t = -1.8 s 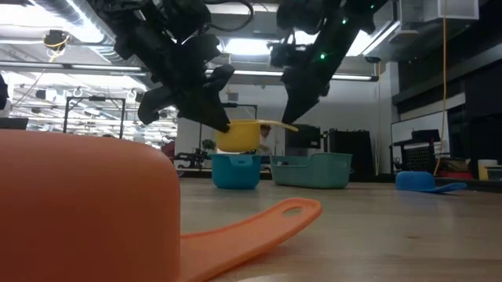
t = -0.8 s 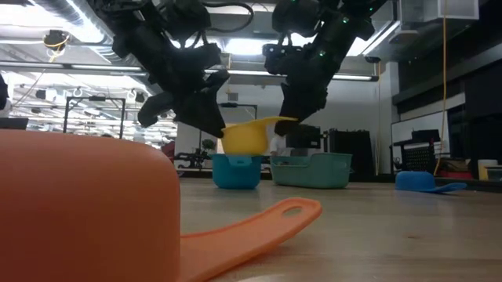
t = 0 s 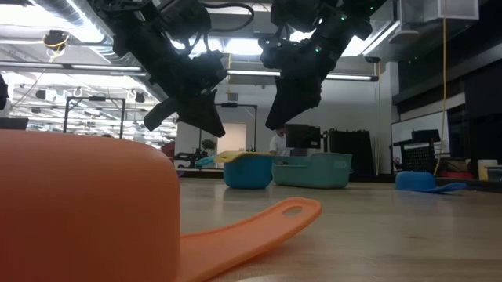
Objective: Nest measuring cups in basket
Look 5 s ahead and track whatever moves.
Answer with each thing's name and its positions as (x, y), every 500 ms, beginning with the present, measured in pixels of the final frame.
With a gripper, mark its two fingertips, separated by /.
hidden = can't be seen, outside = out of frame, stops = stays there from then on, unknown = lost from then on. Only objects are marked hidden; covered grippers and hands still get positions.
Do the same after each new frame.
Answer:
robot's left gripper: (223, 134)/(223, 135) (221, 135)/(220, 136) (201, 151)/(201, 151) (197, 156)/(197, 156) (206, 155)/(206, 155) (214, 171)/(214, 171) (223, 164)/(223, 164) (224, 133)/(224, 134) (219, 52)/(219, 51) outside outside
robot's right gripper: (269, 126)/(272, 128) (270, 126)/(272, 128) (268, 127)/(269, 129) (265, 156)/(266, 156) (256, 156)/(258, 156) (249, 150)/(251, 151) (246, 148)/(247, 148) (250, 114)/(251, 116) (256, 94)/(255, 98) (256, 76)/(253, 87) (285, 22)/(276, 75)

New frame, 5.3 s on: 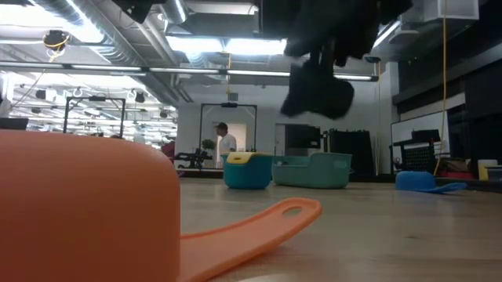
orange measuring cup: (111, 213) (111, 213) (110, 212) (108, 211) (99, 211) (92, 210) (101, 204) (106, 197) (177, 201) (174, 211) (174, 211)
robot's left gripper: outside outside outside outside outside (165, 3)/(164, 1) outside (127, 5)/(127, 5) (122, 13)/(122, 13) stops
robot's right gripper: (291, 56)/(288, 113) (301, 138)/(312, 193) (272, 161)/(288, 232) (269, 175)/(285, 239) (277, 199)/(284, 228) (279, 212)/(280, 218) (275, 194)/(275, 194) (263, 172)/(263, 172) (252, 105)/(252, 105) (276, 72)/(276, 74) (296, 54)/(294, 66)

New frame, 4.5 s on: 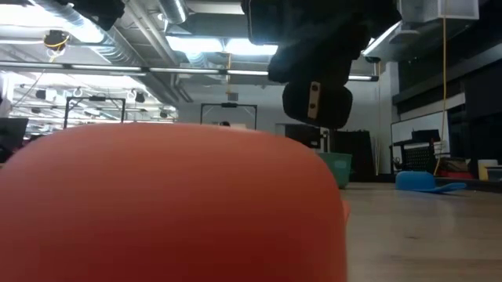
robot's right gripper: (276, 72)/(276, 74) (296, 54)/(294, 66) (292, 28)/(287, 75) (298, 27)/(286, 73) (306, 43)/(278, 76) (288, 52)/(269, 85) (288, 53)/(268, 84) (307, 95)/(271, 118) (326, 129)/(275, 142) (344, 169)/(274, 164) (348, 226)/(276, 209)

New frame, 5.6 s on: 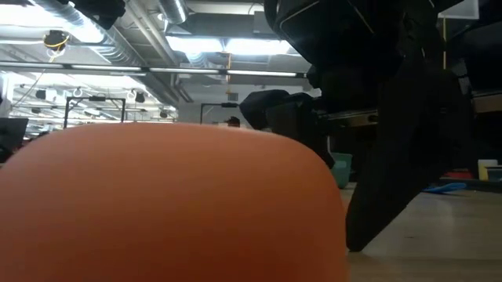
orange measuring cup: (174, 211) (149, 207) (146, 205) (119, 117) (87, 54) (92, 12) hidden (226, 36) (232, 40) (216, 8) (248, 1)
robot's left gripper: (124, 12)/(122, 11) (124, 12)/(122, 11) (124, 12)/(122, 11) (124, 12)/(123, 11) (125, 11)/(124, 10) (125, 11)/(124, 10) (125, 11)/(124, 10) (125, 11)/(124, 10) (125, 11)/(124, 10) (135, 15)/(134, 14) (163, 0)/outside
robot's right gripper: (351, 243)/(283, 227) (343, 243)/(288, 229) (338, 241)/(287, 228) (320, 190)/(272, 184) (242, 101)/(220, 99) (222, 22)/(211, 25) outside (299, 15)/(283, 23) (326, 68)/(312, 73) (260, 31)/(254, 43) outside

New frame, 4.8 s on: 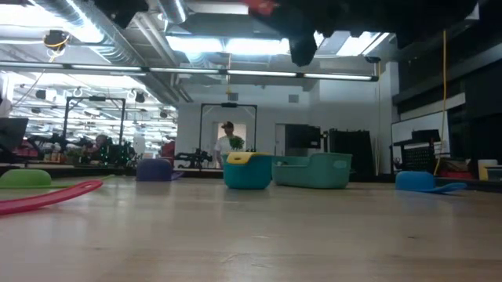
robot's left gripper: (149, 7)/(147, 6) outside outside outside outside outside outside outside outside outside outside
robot's right gripper: outside/(250, 10) outside outside outside outside outside outside outside outside outside outside/(324, 18)

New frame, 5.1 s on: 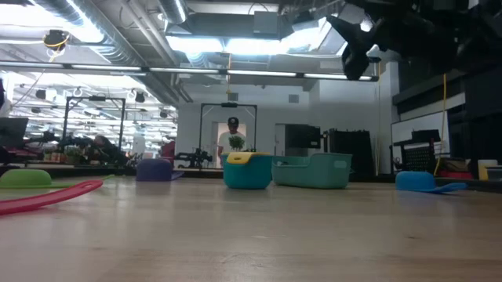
orange measuring cup: hidden (273, 15) (244, 57) (214, 92) (179, 126) (154, 156) (155, 170) (159, 172) stops
robot's left gripper: outside (260, 18)/(260, 18) (236, 59)/(237, 58) (221, 91)/(221, 91) (179, 123)/(179, 123) (151, 153)/(151, 153) (153, 159)/(154, 158) (165, 158)/(167, 153) (216, 94)/(219, 92) (207, 94)/(210, 92) (187, 152)/(191, 148)
robot's right gripper: outside/(326, 17) (328, 22)/(322, 36) (323, 36)/(321, 42) (319, 59)/(319, 63) (319, 63)/(319, 67) stops

